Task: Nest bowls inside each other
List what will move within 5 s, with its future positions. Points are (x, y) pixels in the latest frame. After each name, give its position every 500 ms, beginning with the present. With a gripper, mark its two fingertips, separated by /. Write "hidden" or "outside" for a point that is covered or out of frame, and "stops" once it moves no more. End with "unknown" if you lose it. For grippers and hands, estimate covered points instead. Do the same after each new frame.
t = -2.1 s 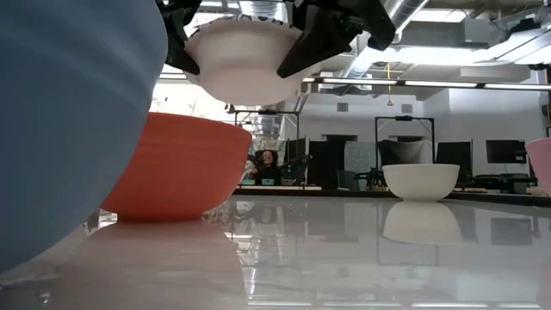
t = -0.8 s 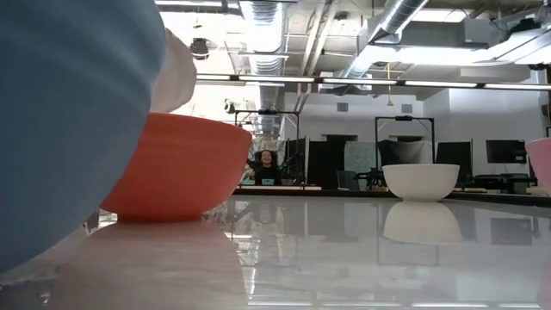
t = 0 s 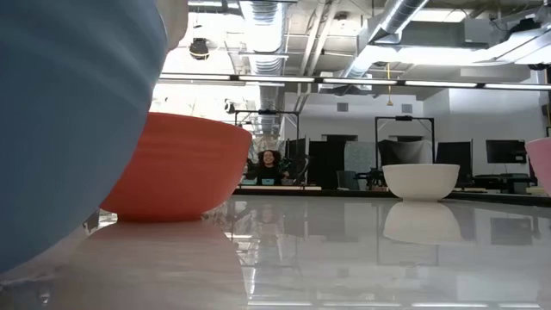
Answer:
white bowl with blue patterned rim: (124, 13) (120, 13) (116, 39) (109, 69) (113, 71) (116, 73) (119, 75) (120, 75) (120, 75) (124, 77) (128, 79)
robot's left gripper: outside outside (10, 5)/(10, 5) outside (18, 57)/(18, 57) (29, 61)/(29, 61) (29, 61)/(29, 61) (30, 61)/(30, 61) (31, 60)/(31, 60) (44, 53)/(44, 54) (59, 42)/(35, 45)
robot's right gripper: outside outside outside outside outside outside (123, 9)/(127, 7) (124, 10)/(127, 9) (122, 33)/(126, 30) (127, 41)/(128, 40) (133, 47)/(133, 47)

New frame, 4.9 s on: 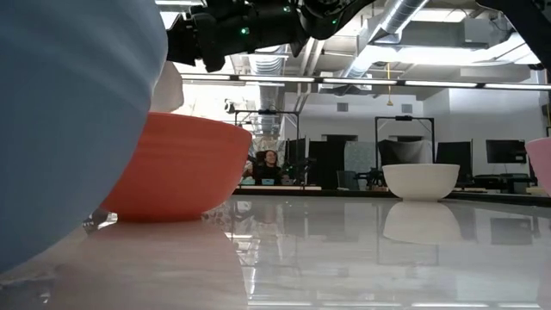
white bowl with blue patterned rim: (127, 81) (129, 73) (114, 73) hidden hidden hidden hidden hidden hidden hidden hidden
robot's left gripper: (58, 45)/(38, 49) (51, 8)/outside outside outside outside outside outside outside outside outside (95, 4)/outside
robot's right gripper: (130, 43)/(130, 43) (138, 54)/(138, 53) (110, 21)/(110, 21) outside (27, 62)/(27, 62) (43, 89)/(43, 89) (45, 96)/(46, 90) (41, 67)/(46, 57) (42, 66)/(47, 57) (67, 64)/(70, 56) (108, 57)/(107, 51)

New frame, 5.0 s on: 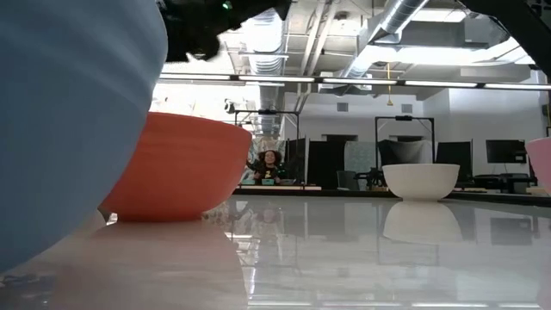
robot's left gripper: (95, 4)/outside (95, 3)/outside (122, 25)/(101, 9) (127, 2)/outside (118, 8)/outside (118, 23)/(108, 10) (117, 26)/(106, 14) stops
robot's right gripper: (108, 57)/(107, 51) (231, 76)/(218, 83) (323, 89)/(303, 104) (210, 72)/(210, 83) (197, 112)/(200, 114) (201, 149)/(204, 150) (202, 148)/(203, 150) (202, 147)/(203, 150) (201, 146)/(202, 149) (194, 140)/(195, 143) (179, 113)/(180, 119)

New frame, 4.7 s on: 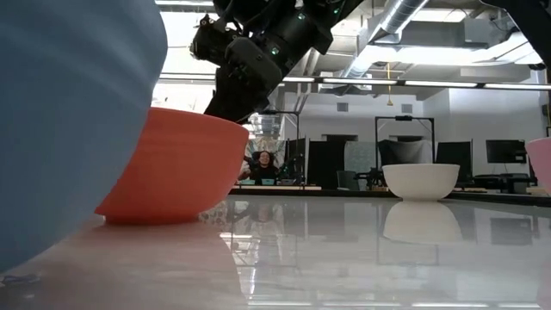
red bowl: (153, 166) (153, 166) (167, 156) (199, 151) (201, 151) (202, 151) (202, 151) (202, 151) (202, 151) (211, 154) (203, 134)
robot's left gripper: (118, 28)/(108, 15) (118, 28)/(108, 15) (118, 28)/(109, 15) (120, 29)/(111, 17) (119, 29)/(111, 16) (119, 28)/(110, 15) (119, 26)/(109, 13) (121, 21)/(111, 7) (121, 20)/(111, 7) (119, 19)/(108, 5) (125, 17)/(117, 4)
robot's right gripper: (193, 138)/(193, 142) (176, 119)/(177, 126) (177, 160)/(179, 164) (210, 184)/(210, 184) (212, 187)/(212, 187) (214, 189)/(214, 189) (214, 189)/(214, 189) (214, 189)/(214, 189) (213, 188)/(213, 189) (206, 184)/(206, 184) (236, 165)/(236, 165)

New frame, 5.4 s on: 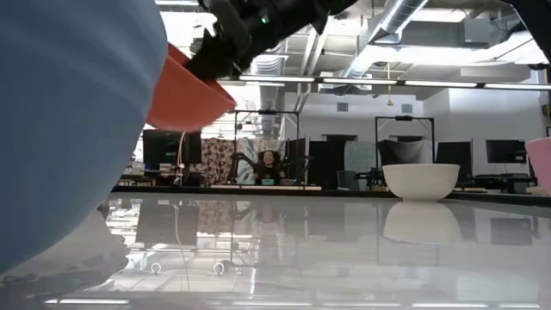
plain white bowl: (421, 182) (421, 182) (421, 182) (421, 182) (421, 182) (421, 182) (421, 182) (421, 182) (413, 176) (367, 146) (319, 108)
robot's left gripper: (128, 23)/(123, 14) (126, 28)/(124, 22) (122, 35)/(120, 28) (122, 34)/(120, 27) (121, 32)/(117, 24) (126, 25)/(120, 15) (131, 23)/(125, 13) (131, 24)/(125, 13) (131, 27)/(127, 16) (130, 29)/(126, 19) (144, 31)/(138, 25)
robot's right gripper: (175, 80)/(175, 80) (108, 38)/(108, 39) (84, 102)/(85, 102) (88, 109)/(97, 115) (192, 76)/(193, 79) (334, 92)/(335, 90) (396, 134)/(403, 131) (399, 173)/(407, 167) (402, 185)/(402, 184) (362, 163)/(362, 162) (296, 84)/(296, 84)

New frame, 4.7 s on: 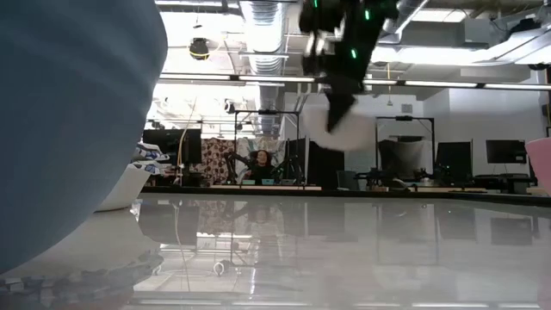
plain white bowl: (339, 128) (306, 95) (272, 62) (257, 42) (250, 32) (247, 26) (243, 20) (239, 20) (235, 22) stops
robot's left gripper: (132, 31)/(127, 23) (153, 10)/(145, 2) outside outside outside outside outside outside (181, 16)/(181, 16) (180, 4)/(180, 4) (182, 15)/(182, 15)
robot's right gripper: (330, 135)/(330, 135) (292, 66)/(292, 66) (282, 38)/(282, 38) (273, 30)/(273, 30) outside outside outside outside/(246, 12) outside/(237, 7) outside/(239, 3) outside/(237, 4)

